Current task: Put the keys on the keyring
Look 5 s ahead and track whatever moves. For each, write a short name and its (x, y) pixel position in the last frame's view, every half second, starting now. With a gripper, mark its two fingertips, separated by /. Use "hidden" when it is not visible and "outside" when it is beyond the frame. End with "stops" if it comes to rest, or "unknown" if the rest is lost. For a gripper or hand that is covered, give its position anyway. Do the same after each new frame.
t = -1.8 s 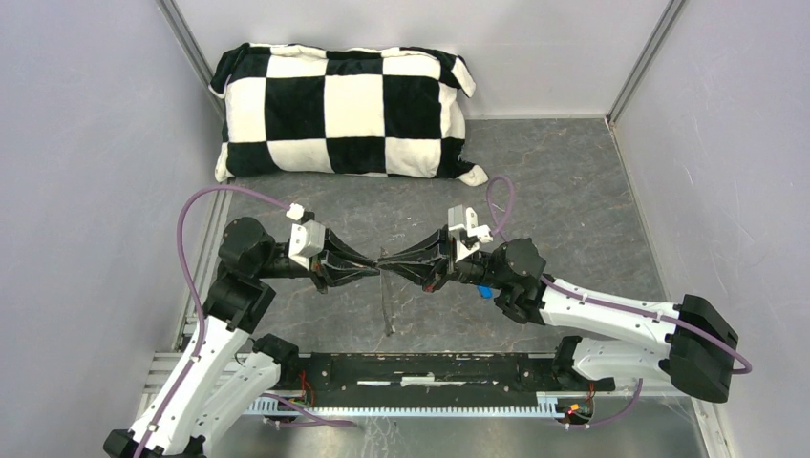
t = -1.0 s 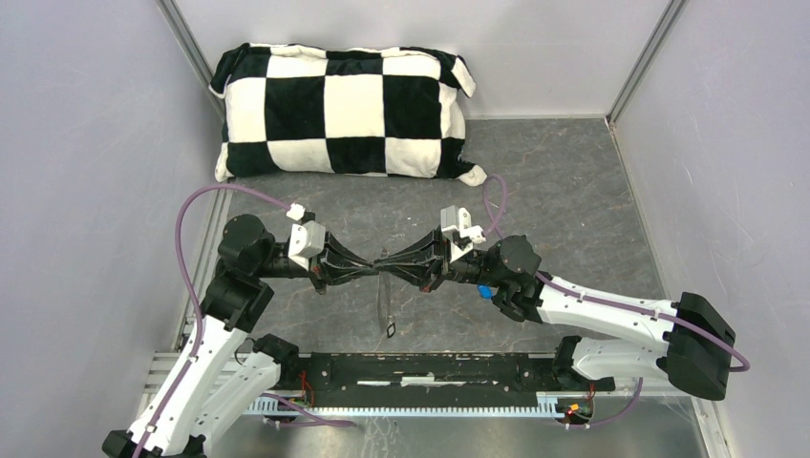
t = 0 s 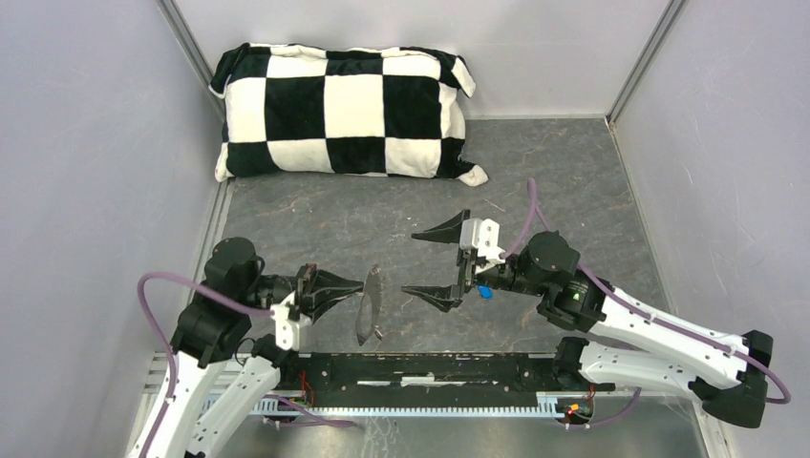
large metal keyring: (370, 305) (376, 299) (380, 286) (381, 281) (379, 272) (371, 268) stops
key with black tag: (378, 333) (383, 330) (386, 317) (387, 312) (391, 305) (380, 301) stops
key with blue tag: (485, 291) (485, 291) hidden hidden (477, 287) (474, 284) hidden hidden hidden (470, 281) (468, 280)
robot's left gripper: (365, 286)/(365, 286) (367, 287)/(367, 287) (376, 271)/(376, 271) (375, 268)/(375, 268) (375, 256)/(375, 256) (366, 260)/(366, 260) stops
robot's right gripper: (401, 284)/(411, 236) (438, 259)/(466, 234) (474, 296)/(501, 286) (474, 302)/(494, 296) (476, 288)/(488, 285) (479, 279)/(479, 279) (461, 278)/(478, 270) (461, 299)/(478, 292) (471, 292)/(484, 288) (471, 286)/(478, 284) (474, 285)/(475, 285)

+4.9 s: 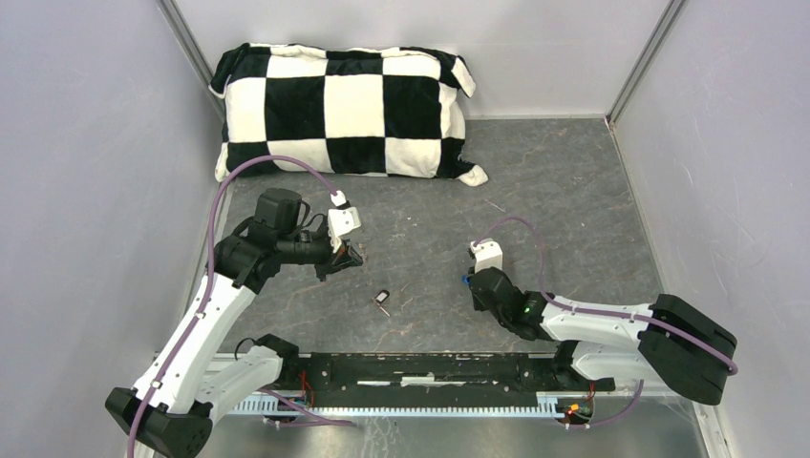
key with blue tag: (468, 280) (467, 280) hidden (446, 297) (446, 301) (407, 284) (382, 276) (375, 273) stops
robot's right gripper: (473, 286)/(476, 285) (473, 281)/(473, 281) (446, 297)/(446, 297) (443, 300)/(443, 300) (447, 308)/(447, 308) (409, 271)/(409, 271) (380, 268)/(380, 268) (369, 265)/(369, 265) (369, 258)/(369, 258) stops

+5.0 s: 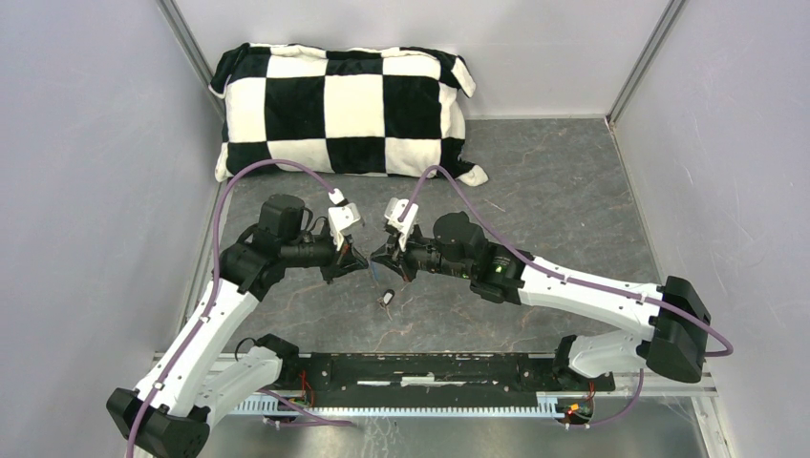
key with blue tag: (372, 271) (373, 272) (375, 269) (377, 265) (378, 260) (381, 262) (383, 266) (385, 271) (386, 275) stops
robot's right gripper: (371, 256)/(371, 256) (367, 257)/(367, 257) (370, 252)/(370, 252) (378, 250)/(378, 250) (377, 250)/(377, 250) (383, 246)/(383, 246) (390, 262)/(396, 238) (382, 270)/(384, 239) (377, 265)/(378, 249) (379, 259)/(379, 259) (380, 264)/(380, 264)

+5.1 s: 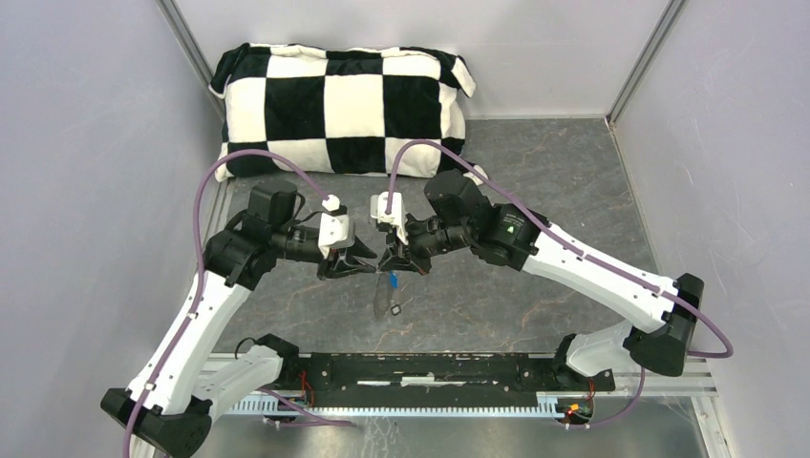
large metal keyring: (382, 291) (376, 291) (375, 288) (384, 268) (387, 263) (387, 264) (386, 266) stops
key with black tag: (395, 310) (382, 311) (369, 324) (381, 305) (399, 293) (401, 295) (396, 301) (394, 305) stops
key with blue tag: (392, 280) (387, 275) (387, 275) (391, 259) (390, 255) (390, 256) (391, 259) (392, 261) stops
robot's left gripper: (377, 258)/(376, 269) (375, 268)/(375, 268) (378, 262)/(378, 262) (382, 245)/(382, 245) (381, 244)/(381, 244) (381, 244)/(381, 244) (381, 244)/(381, 244) (383, 246)/(383, 246) (384, 248)/(384, 248) stops
robot's right gripper: (379, 267)/(379, 267) (373, 265)/(373, 265) (386, 255)/(390, 231) (399, 255)/(403, 228) (389, 250)/(390, 234) (391, 244)/(391, 243) (392, 247)/(393, 229) (393, 245)/(392, 219) (384, 246)/(383, 230) (383, 243)/(383, 243) (386, 247)/(386, 247)

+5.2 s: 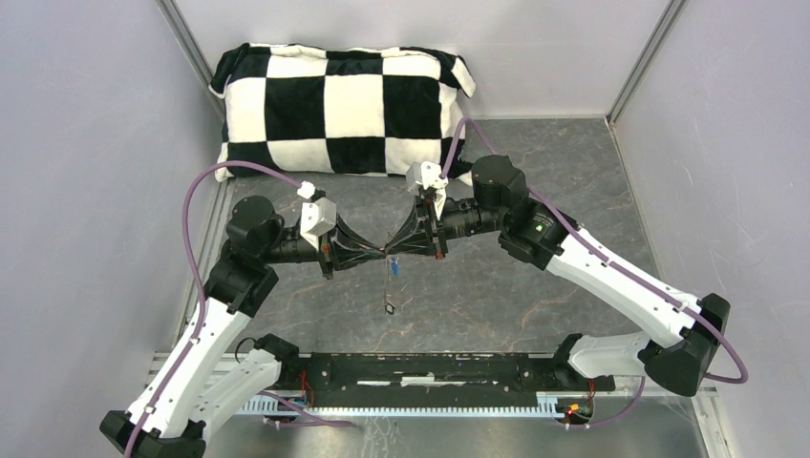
large metal keyring: (387, 273) (390, 279) (384, 285) (382, 287) (389, 287) (387, 284) (383, 278) (390, 262) (391, 255) stops
key with black tag: (390, 309) (397, 314) (388, 313) (384, 313) (398, 319) (393, 303) (379, 299) (396, 289) (398, 288) (392, 292) (391, 291)
key with blue tag: (395, 267) (397, 263) (393, 268) (393, 270) (393, 271) (394, 271) (394, 264) (395, 249) stops
robot's left gripper: (385, 253)/(385, 253) (384, 247)/(384, 258) (384, 256)/(384, 256) (382, 259)/(382, 259) (380, 258)/(380, 267) (382, 259)/(382, 259) (381, 255)/(381, 255) (384, 238)/(384, 238) (384, 234)/(384, 234) stops
robot's right gripper: (386, 247)/(386, 247) (386, 245)/(386, 245) (382, 254)/(382, 254) (381, 255)/(381, 255) (382, 256)/(382, 256) (383, 257)/(383, 257) (385, 258)/(388, 237) (404, 257)/(412, 235) (398, 229)/(400, 223) (401, 231)/(401, 231) (401, 245)/(403, 238)

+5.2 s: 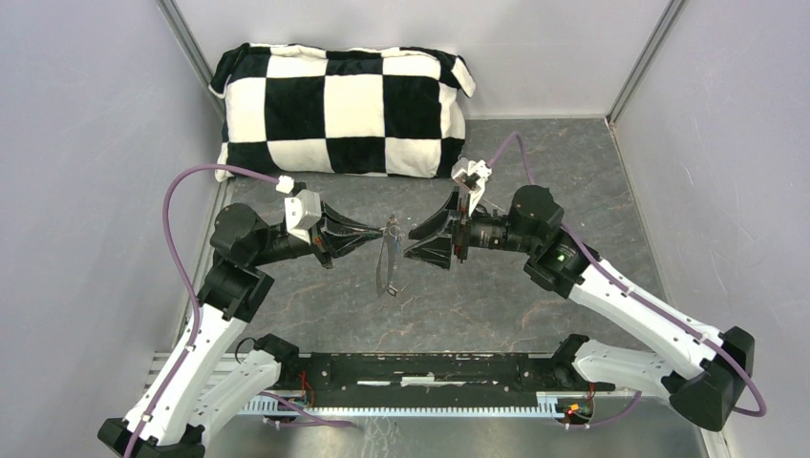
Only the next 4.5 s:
large metal keyring: (387, 256) (386, 254) (386, 252) (386, 255) (382, 258) (389, 269) (391, 269) (390, 272) (389, 274) (394, 278)
key with black tag: (391, 291) (391, 297) (387, 287) (388, 295) (380, 294) (394, 307) (400, 300) (392, 311) (391, 310) (405, 317)
key with blue tag: (394, 243) (394, 240) (391, 228) (392, 240) (390, 248) (396, 259) stops
robot's left gripper: (382, 231)/(382, 231) (381, 228)/(381, 228) (381, 226)/(381, 226) (381, 226)/(381, 226) (382, 231)/(382, 231) (383, 243)/(383, 243) stops
robot's right gripper: (405, 250)/(409, 234) (397, 242)/(405, 213) (395, 229)/(397, 224) (399, 233)/(399, 233) (394, 248)/(394, 248) (396, 242)/(399, 221) (392, 249)/(394, 222) (387, 250)/(386, 236) (385, 250)/(385, 250) (387, 250)/(387, 250)

